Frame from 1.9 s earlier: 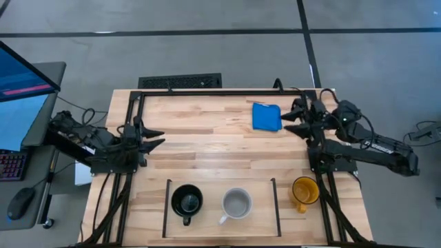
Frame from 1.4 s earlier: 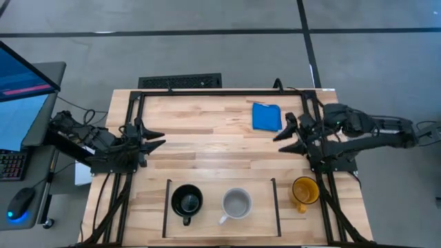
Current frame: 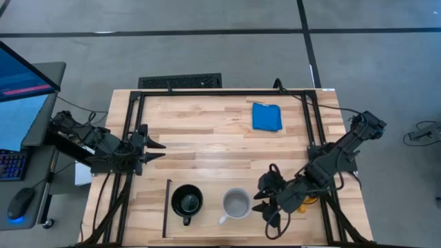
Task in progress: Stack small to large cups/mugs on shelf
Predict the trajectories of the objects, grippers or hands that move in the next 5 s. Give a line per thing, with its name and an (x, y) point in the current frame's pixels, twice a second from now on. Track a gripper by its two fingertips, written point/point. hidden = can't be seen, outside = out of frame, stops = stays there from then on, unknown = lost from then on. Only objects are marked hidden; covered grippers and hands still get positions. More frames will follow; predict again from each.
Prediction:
white mug: (236, 205) (231, 201) (226, 198) (224, 197) (223, 196) (223, 196) stops
robot's right gripper: (253, 210)/(254, 198) (248, 206)/(249, 195) (242, 198)/(244, 186) (239, 192)/(241, 180) (241, 187)/(243, 176) (235, 173)/(238, 162) (230, 171)/(233, 160) (231, 178)/(232, 168) (228, 172)/(231, 162) (223, 178)/(226, 168) (221, 177)/(224, 167)

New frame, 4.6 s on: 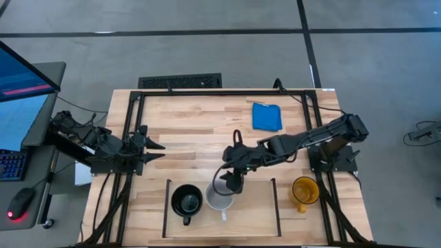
white mug: (220, 197) (219, 198) (218, 202) (218, 205) (218, 208) stops
robot's right gripper: (221, 179)/(223, 169) (222, 179)/(224, 168) (226, 186)/(229, 175) (229, 194)/(231, 183) (230, 197)/(233, 187) (232, 196)/(236, 185) (242, 183)/(246, 173) (256, 195)/(260, 184) (254, 204)/(257, 194) (251, 201)/(254, 191) (273, 199)/(281, 193)

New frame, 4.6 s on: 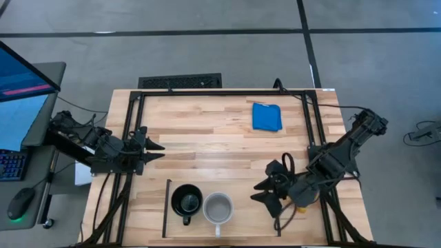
robot's right gripper: (252, 198)/(255, 189) (278, 202)/(287, 197) (295, 213)/(305, 210) (300, 206)/(310, 204) (305, 209)/(314, 206) (301, 216)/(309, 214) (300, 213)/(309, 212) (296, 218)/(305, 215) (303, 203)/(312, 199) (301, 196)/(308, 192) (299, 212)/(304, 208)

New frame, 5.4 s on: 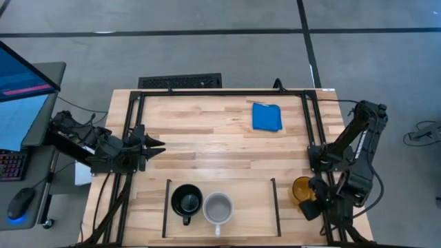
yellow mug: (304, 193) (304, 193) (304, 193) (304, 193) (304, 193) (304, 193) (304, 192) (302, 190) (300, 189) (302, 189) (309, 182)
robot's right gripper: (306, 212)/(313, 209) (306, 216)/(313, 212) (306, 216)/(313, 212) (303, 216)/(312, 212) (298, 212)/(308, 208) (298, 215)/(309, 212) (295, 210)/(306, 208) (296, 209)/(303, 207) (297, 209)/(302, 208) (300, 209)/(305, 208) (307, 205)/(313, 204)

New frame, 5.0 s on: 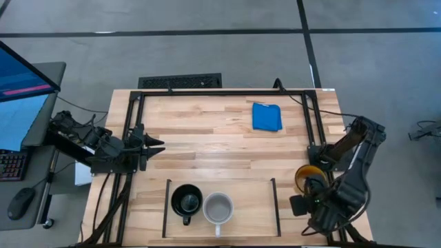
yellow mug: (309, 182) (298, 176) (289, 174) (274, 174) (260, 180) (256, 191) (260, 199) (259, 197) (258, 198) (257, 201) (256, 203)
robot's right gripper: (307, 205)/(313, 204) (298, 200)/(303, 199) (292, 197)/(297, 196) (278, 199)/(282, 198) (264, 206)/(268, 204) (260, 217)/(264, 215) (262, 225)/(267, 223) (258, 221)/(263, 219) (257, 223)/(262, 222) (256, 228)/(263, 225) (254, 231)/(260, 229)

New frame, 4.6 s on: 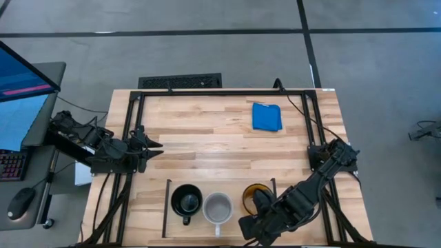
yellow mug: (257, 201) (256, 203) (255, 204) (252, 207) stops
robot's right gripper: (255, 229)/(262, 226) (255, 231)/(261, 228) (254, 230)/(262, 228) (250, 230)/(259, 227) (247, 232)/(257, 228) (250, 232)/(260, 228) (256, 223)/(265, 219) (256, 173)/(264, 166) (266, 142)/(274, 134) (269, 149)/(274, 142) (271, 146)/(275, 140)

